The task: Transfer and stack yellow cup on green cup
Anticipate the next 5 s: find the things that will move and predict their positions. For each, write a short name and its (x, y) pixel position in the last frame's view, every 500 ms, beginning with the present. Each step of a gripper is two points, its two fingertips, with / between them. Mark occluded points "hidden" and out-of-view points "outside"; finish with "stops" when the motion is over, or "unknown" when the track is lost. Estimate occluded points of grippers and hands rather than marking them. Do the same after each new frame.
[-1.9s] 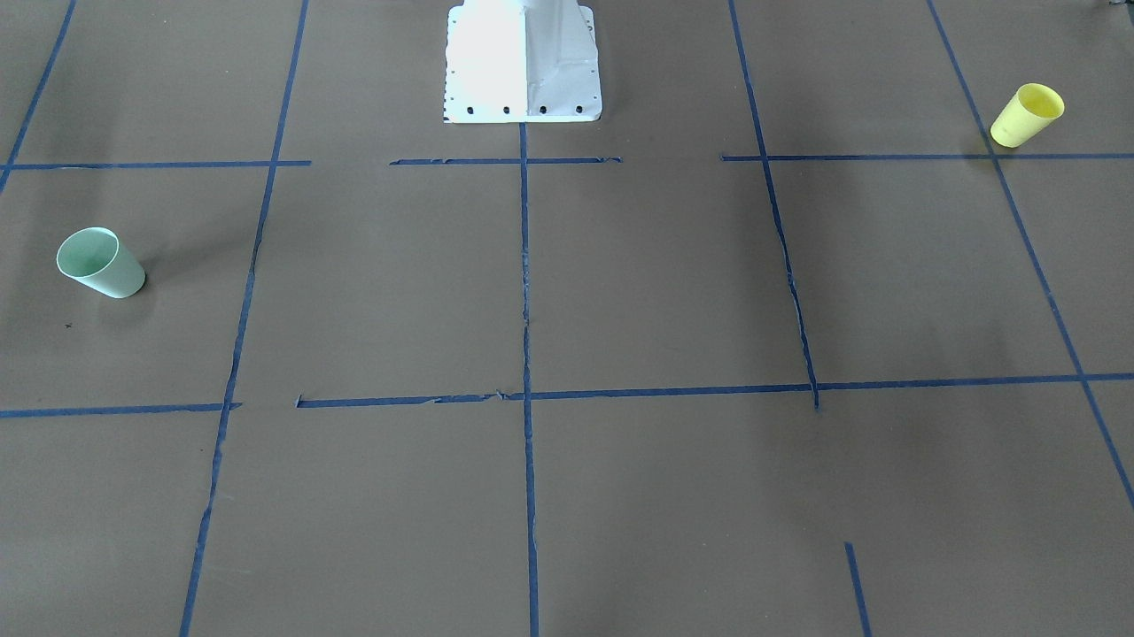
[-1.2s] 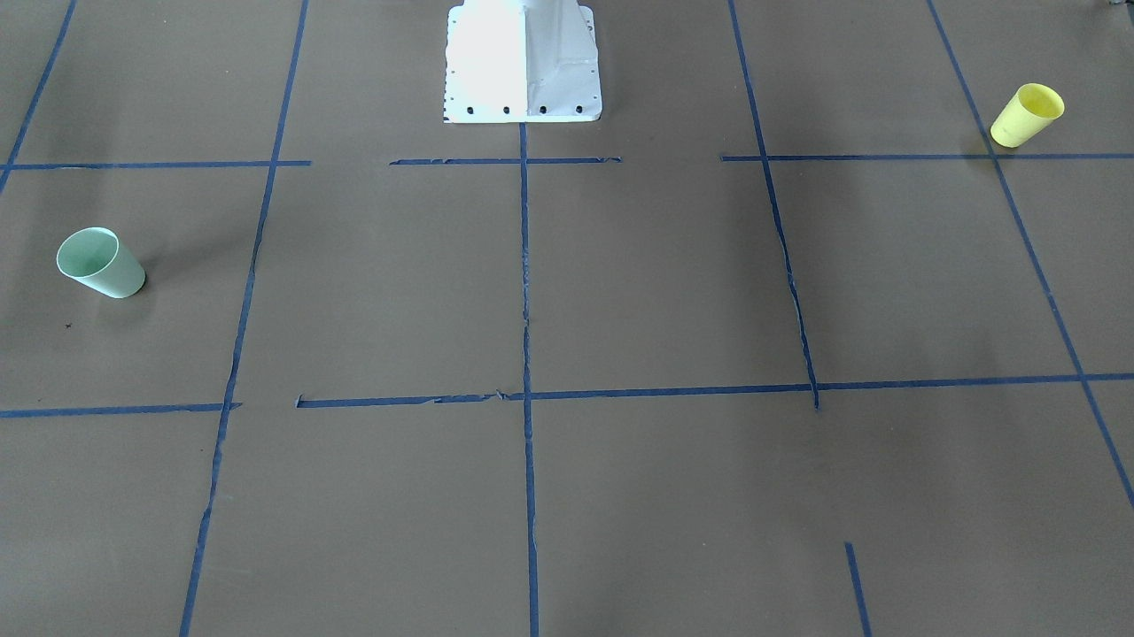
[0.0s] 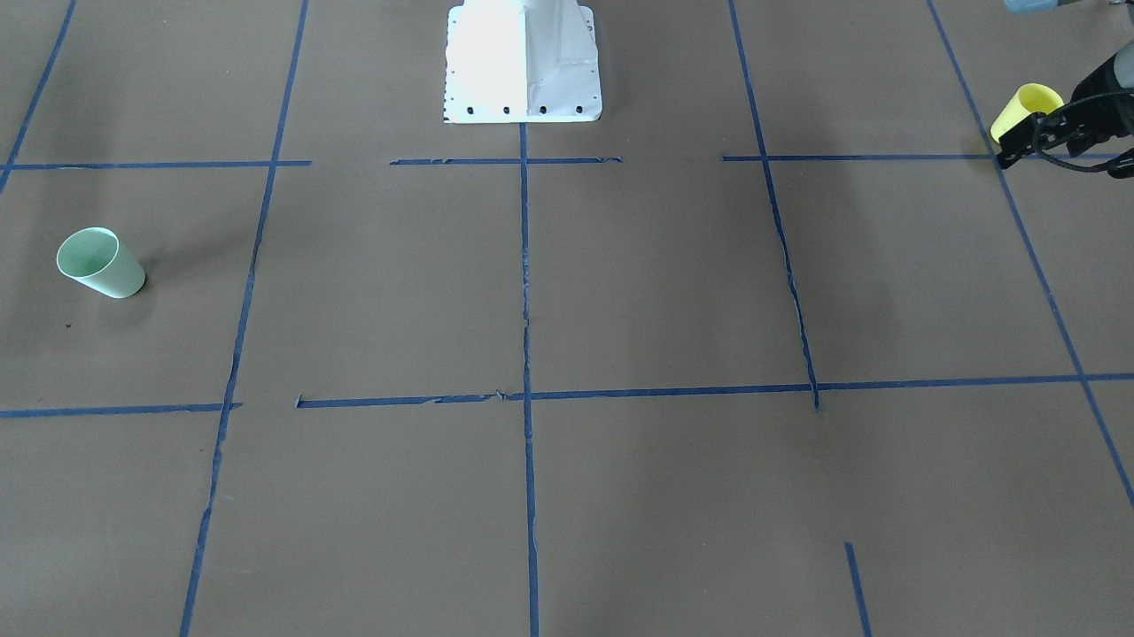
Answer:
yellow cup: (1026, 115) (1026, 115) (1026, 115) (1026, 115) (1028, 114) (1029, 113) (1031, 112) (1036, 110) (1045, 108) (1054, 105) (1065, 138)
robot's left gripper: (1066, 152)/(1003, 164) (1047, 137)/(997, 176) (1008, 129)/(985, 183) (990, 107)/(994, 162) (991, 109)/(1013, 155) (994, 110)/(1024, 150) (993, 102)/(1025, 139) (1003, 99)/(1036, 135) (1014, 99)/(1045, 132) (1033, 95)/(1055, 122) (1077, 115)/(1093, 147)

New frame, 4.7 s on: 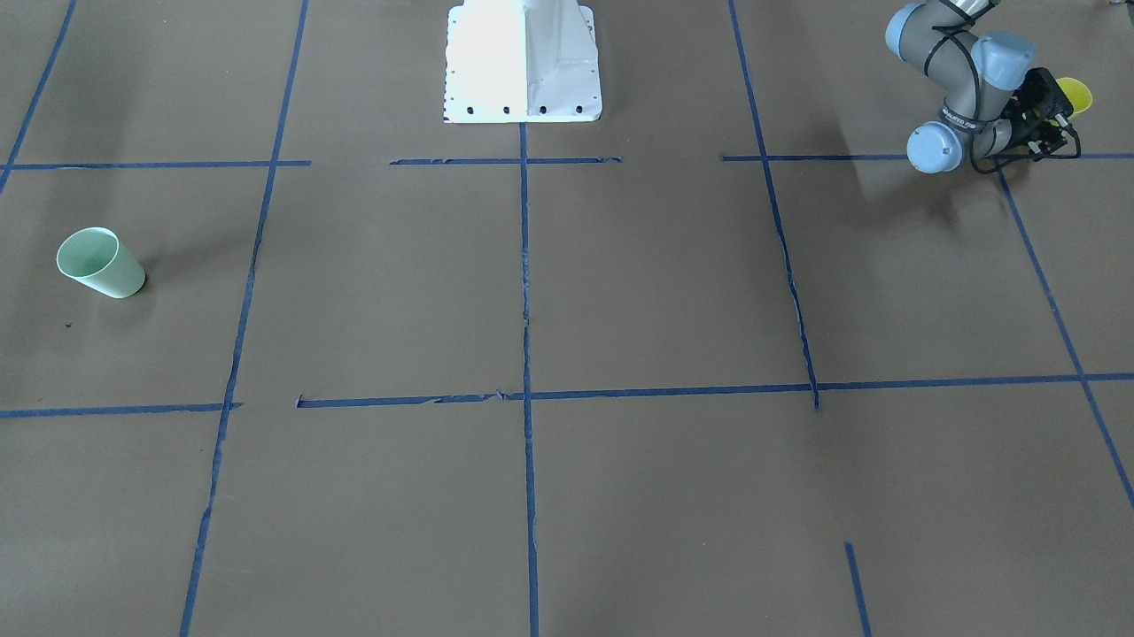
yellow cup: (1058, 104) (1072, 166) (1086, 227) (1100, 288) (1030, 317) (956, 345) (882, 359) (805, 332) (729, 305) (640, 266) (589, 239)
robot's left gripper: (1047, 98)/(1066, 127) (1096, 140)/(1109, 174) (1127, 206)/(1130, 246) (1109, 286)/(1093, 324) (1031, 368)/(998, 398) (971, 391)/(926, 411) (893, 377)/(843, 384) (832, 364)/(783, 359) (746, 335)/(699, 318) (660, 305)/(620, 279) (580, 270)/(542, 241)
robot's right gripper: outside outside outside outside outside outside outside outside outside (4, 135)/outside (154, 185)/(87, 212)

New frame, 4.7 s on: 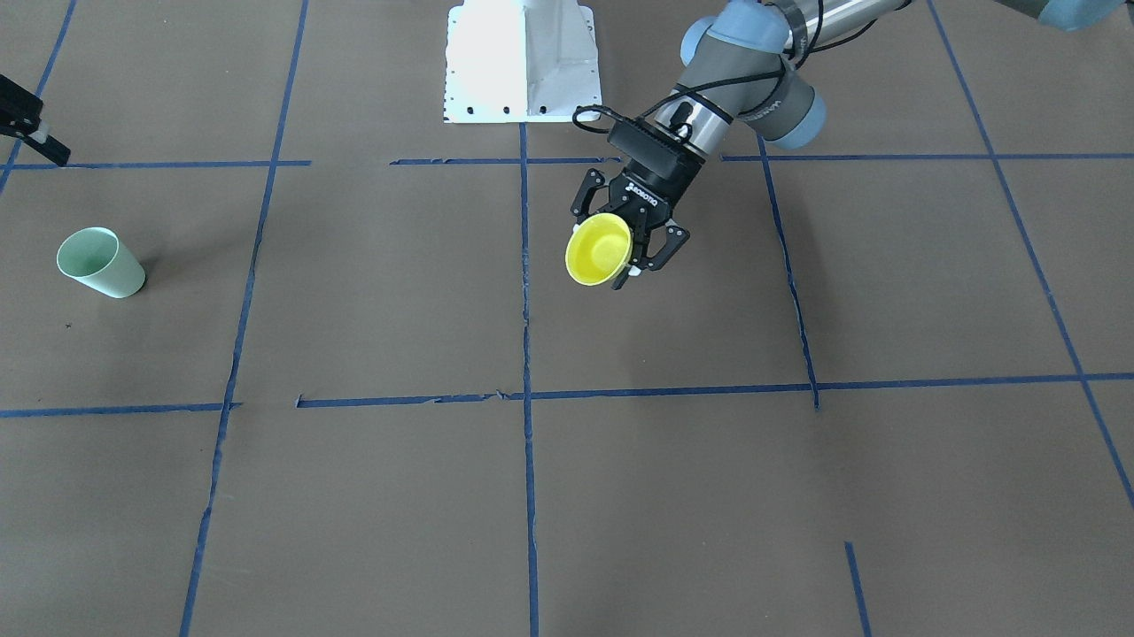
yellow cup: (599, 248) (581, 231) (564, 215) (546, 199) (528, 194) (518, 191) (514, 188) (511, 187) (508, 186) (505, 186) (498, 200)
robot's left gripper: (616, 288)/(577, 260) (565, 261)/(527, 232) (557, 248)/(518, 223) (556, 238)/(517, 215) (540, 235)/(503, 212) (530, 232)/(494, 209) (527, 228)/(491, 205) (522, 222)/(485, 198) (517, 219)/(481, 195) (517, 218)/(479, 193) (527, 218)/(476, 184)
robot's right gripper: (64, 160)/outside (228, 192)/(163, 217) (373, 185)/(309, 208) (451, 174)/(386, 194) (495, 170)/(430, 185) (508, 171)/(444, 182) (507, 174)/(444, 184) (507, 179)/(446, 188) (496, 186)/(463, 191) (481, 195)/(478, 196) (481, 198)/(478, 198)

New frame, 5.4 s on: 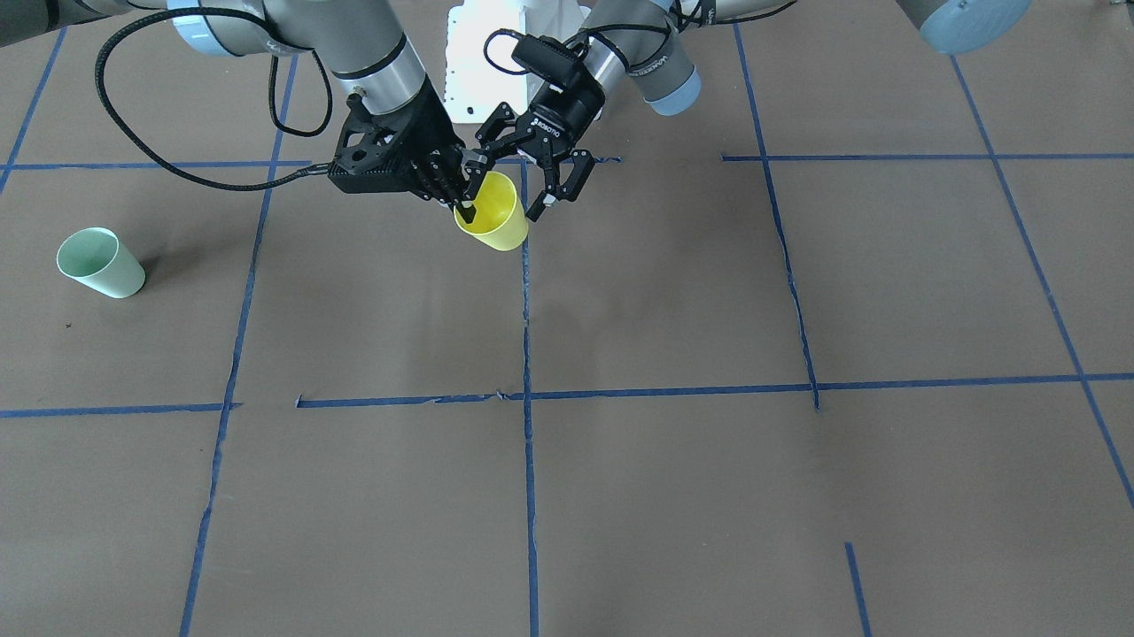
yellow cup: (493, 212) (424, 258) (319, 272) (194, 269) (99, 264) (82, 251) (64, 239) (71, 243) (90, 255) stops
robot's left gripper: (527, 218)/(476, 185) (528, 218)/(477, 185) (524, 216)/(472, 183) (509, 208)/(454, 172) (503, 205)/(445, 168) (510, 208)/(451, 172) (515, 211)/(456, 175) (517, 211)/(458, 176) (517, 211)/(459, 176) (526, 221)/(468, 188) (565, 244)/(506, 216)
robot's right gripper: (468, 218)/(465, 218) (411, 256)/(408, 256) (289, 295)/(286, 294) (165, 283)/(162, 282) (66, 256)/(63, 255) (47, 226)/(45, 225) (32, 229)/(30, 228) (29, 231)/(27, 230) (40, 233)/(8, 220) (28, 227)/outside outside

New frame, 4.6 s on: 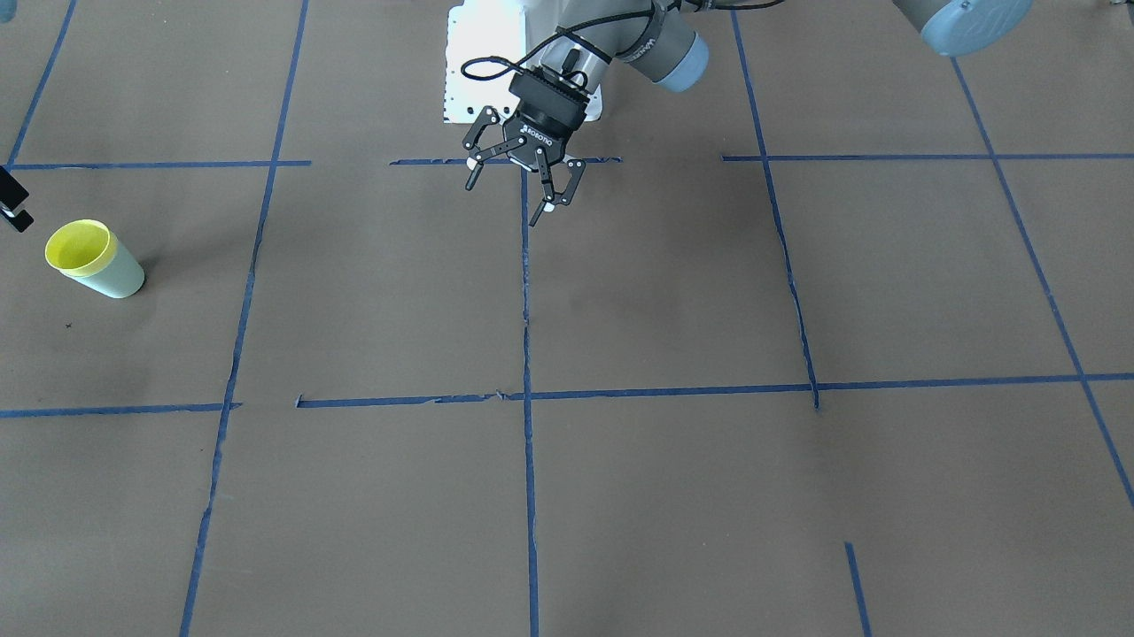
robot's left gripper: (528, 224)/(470, 191) (577, 247)/(517, 220) (725, 267)/(661, 245) (951, 274)/(884, 247) (1130, 247)/(1062, 230) outside/(1126, 198) outside outside outside outside outside
robot's right gripper: (22, 226)/outside outside outside outside outside outside outside outside outside outside outside

